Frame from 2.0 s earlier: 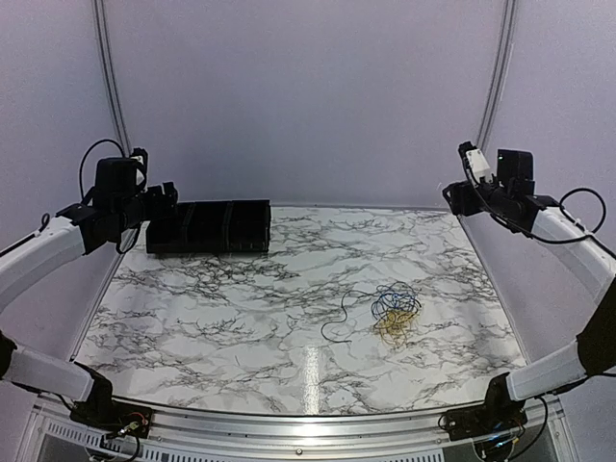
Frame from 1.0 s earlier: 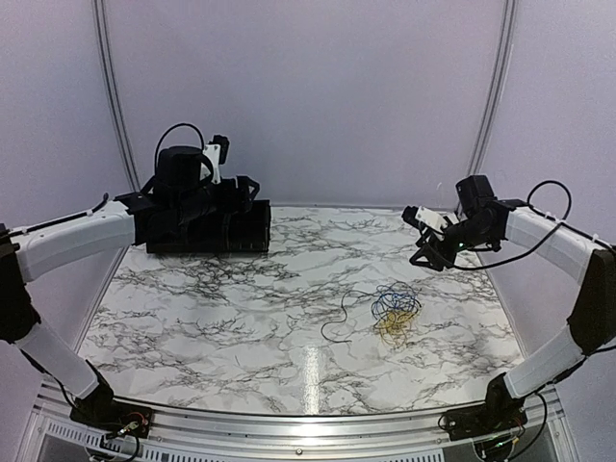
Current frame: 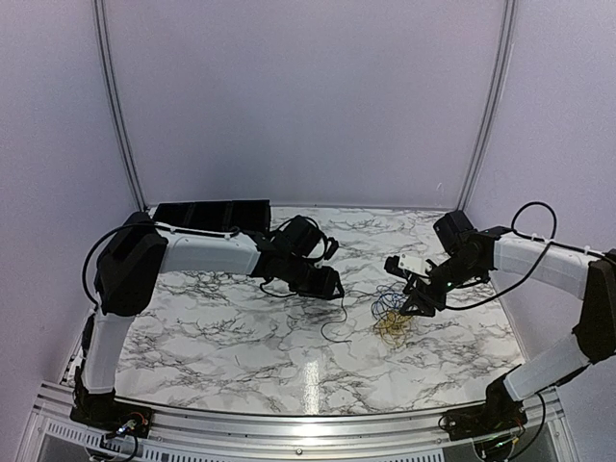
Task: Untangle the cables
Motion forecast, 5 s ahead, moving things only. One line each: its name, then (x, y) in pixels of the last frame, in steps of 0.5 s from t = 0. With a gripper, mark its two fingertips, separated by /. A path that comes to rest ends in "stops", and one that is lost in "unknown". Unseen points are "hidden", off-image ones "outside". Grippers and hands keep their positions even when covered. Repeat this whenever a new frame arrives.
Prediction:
thin black cable: (352, 306) (352, 306) (347, 303) (341, 299) (323, 273) (277, 196) (270, 159) (259, 189) (228, 189) (199, 191) (181, 192)
robot's left gripper: (328, 294)/(343, 296) (338, 300)/(347, 301) (346, 300)/(346, 300) (341, 273)/(341, 273) (324, 260)/(324, 260) (298, 182)/(298, 182) (249, 92)/(249, 92) (254, 146)/(254, 146) (201, 146)/(201, 146) (178, 145)/(178, 145) (157, 146)/(158, 146)
robot's right gripper: (401, 313)/(405, 293) (405, 318)/(410, 297) (405, 313)/(411, 294) (384, 299)/(391, 281) (385, 305)/(387, 302) (390, 306)/(392, 302) (399, 302)/(404, 294) (398, 239)/(408, 223) (409, 218)/(419, 199) (409, 244)/(418, 225) (410, 252)/(418, 234)

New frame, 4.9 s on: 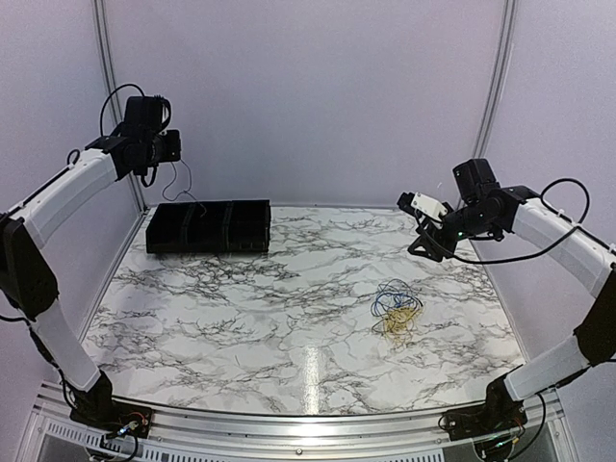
thin black cable: (182, 189) (179, 201) (176, 213) (172, 226) (167, 226) (162, 230) stops
robot's left gripper: (166, 145)/(166, 145) (144, 159)/(144, 159) (163, 192)/(163, 192) (170, 206)/(170, 206) (155, 206)/(168, 203) (139, 215)/(155, 209) (125, 219)/(139, 211) (120, 220)/(129, 213) (129, 228)/(134, 224) (124, 221)/(133, 214) (135, 224)/(137, 221)
robot's right gripper: (410, 251)/(418, 232) (409, 256)/(417, 238) (411, 267)/(419, 249) (411, 269)/(419, 251) (411, 270)/(419, 252) (421, 276)/(429, 260) (421, 277)/(429, 261) (424, 281)/(433, 265) (424, 284)/(433, 268) stops

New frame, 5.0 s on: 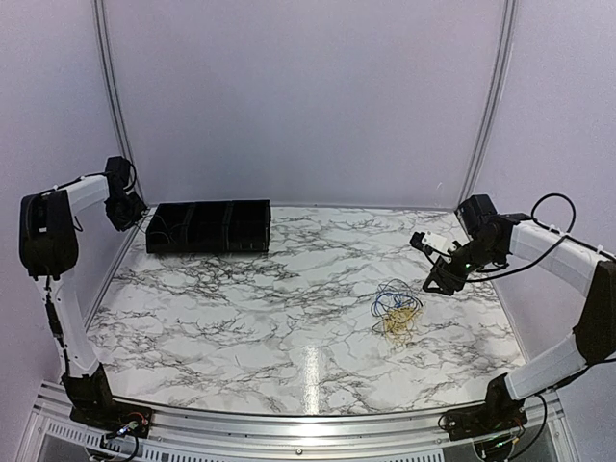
robot's left gripper: (135, 223)/(137, 222) (162, 217)/(162, 217) (177, 230)/(183, 226) (154, 203)/(170, 193) (179, 221)/(198, 214) (125, 238)/(142, 228) (128, 237)/(139, 229) (141, 234)/(144, 232) (148, 223)/(148, 223) (168, 215)/(168, 215) (173, 230)/(182, 224)
robot's right gripper: (425, 289)/(433, 272) (424, 289)/(432, 274) (423, 291)/(432, 275) (415, 275)/(423, 261) (412, 308)/(418, 292) (411, 308)/(416, 292) (413, 305)/(419, 289) (415, 307)/(420, 290) stops

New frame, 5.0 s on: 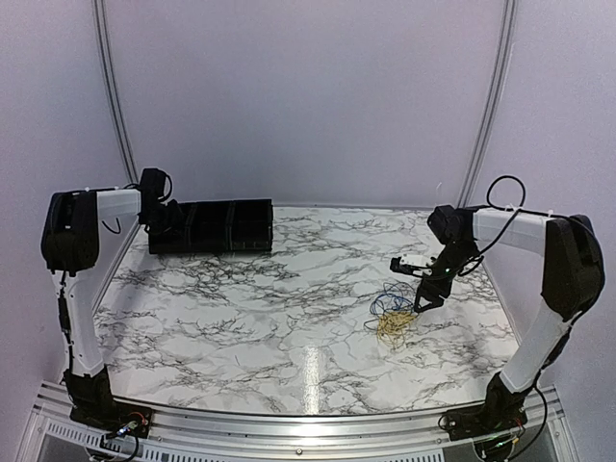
thin black cable: (390, 310) (390, 310) (380, 313) (341, 316) (337, 316) stops
thin black cable: (396, 301) (396, 301) (386, 305) (343, 303) (339, 302) stops
blue cable: (392, 304) (392, 304) (383, 306) (337, 308) (334, 306) (337, 305) (336, 306) (334, 306) stops
yellow cable: (395, 325) (395, 325) (388, 326) (350, 325) (346, 325) stops
robot's left gripper: (172, 228)/(182, 222) (146, 213)/(162, 202) (200, 210)/(219, 206) (257, 281)/(271, 286) (324, 328)/(329, 345) (329, 336)/(331, 351) (324, 335)/(324, 335) (351, 270)/(351, 270) (283, 283)/(298, 293) (254, 272)/(273, 273) (237, 278)/(257, 278)
robot's right gripper: (416, 311)/(421, 295) (430, 299)/(436, 283) (408, 323)/(412, 308) (369, 297)/(371, 281) (385, 302)/(387, 284) (385, 308)/(388, 291) (385, 305)/(387, 288) (355, 284)/(356, 258) (349, 319)/(346, 301) (335, 348)/(329, 330) (324, 345)/(323, 335)

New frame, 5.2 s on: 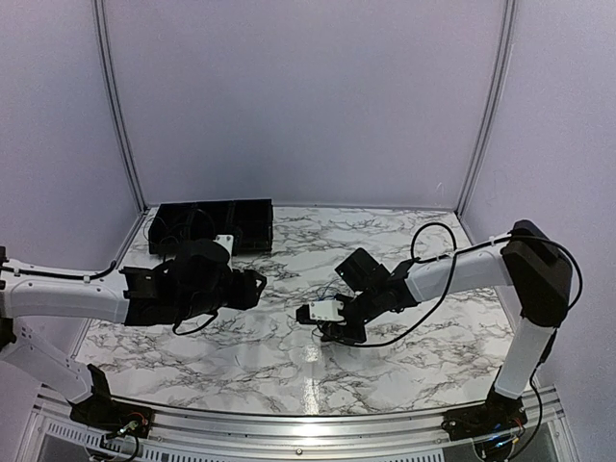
thin black cable: (333, 317) (331, 308) (335, 270) (351, 171) (376, 85) (405, 153) (356, 200) (363, 208) (344, 191) (321, 177) (265, 168)
yellow cable: (342, 324) (339, 324) (334, 322) (330, 324) (326, 323) stops
robot's left gripper: (245, 280)/(266, 281) (262, 281)/(283, 285) (309, 260)/(330, 270) (339, 305)/(351, 312) (328, 311)/(340, 318) (340, 244)/(365, 259) (315, 212)/(344, 217) (345, 203)/(369, 208) (340, 194)/(341, 194) (326, 187)/(326, 187) (252, 143)/(252, 143)
robot's right gripper: (323, 340)/(323, 332) (320, 322)/(320, 321) (322, 237)/(322, 236) (344, 79)/(344, 79) outside (383, 79)/(383, 79) (362, 130)/(362, 129) (353, 134)/(353, 134) (353, 131)/(354, 130) (370, 159)/(370, 158) (337, 199)/(346, 193)

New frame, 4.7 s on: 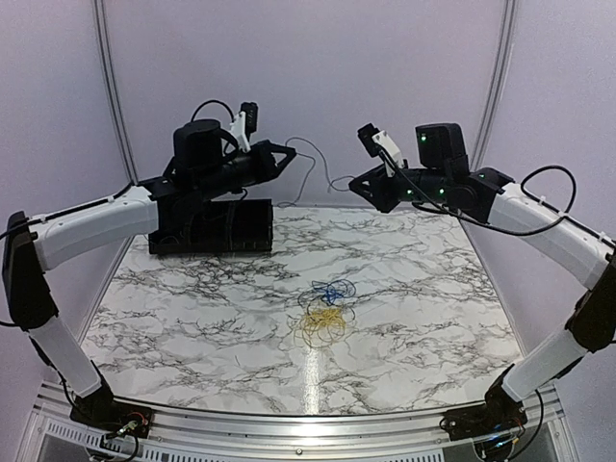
thin black cable: (309, 170) (236, 168) (198, 187) (177, 207) (177, 214) (179, 213) (176, 217) (173, 221) (169, 225) stops
robot's left gripper: (294, 154)/(294, 154) (231, 148)/(231, 148) (184, 178)/(184, 178) (158, 193)/(158, 193) (160, 200)/(160, 200) (171, 200)/(171, 200) (157, 204)/(157, 204) (154, 215)/(162, 212) (133, 202)/(148, 196) (178, 180)/(208, 174) (211, 190)/(249, 183)
robot's right gripper: (351, 186)/(355, 183) (338, 210)/(346, 203) (351, 221)/(359, 212) (360, 244)/(368, 234) (365, 259)/(373, 248) (362, 270)/(370, 259) (362, 270)/(369, 260) (362, 272)/(370, 261) (367, 272)/(374, 260) (366, 280)/(372, 259) (348, 282)/(353, 270)

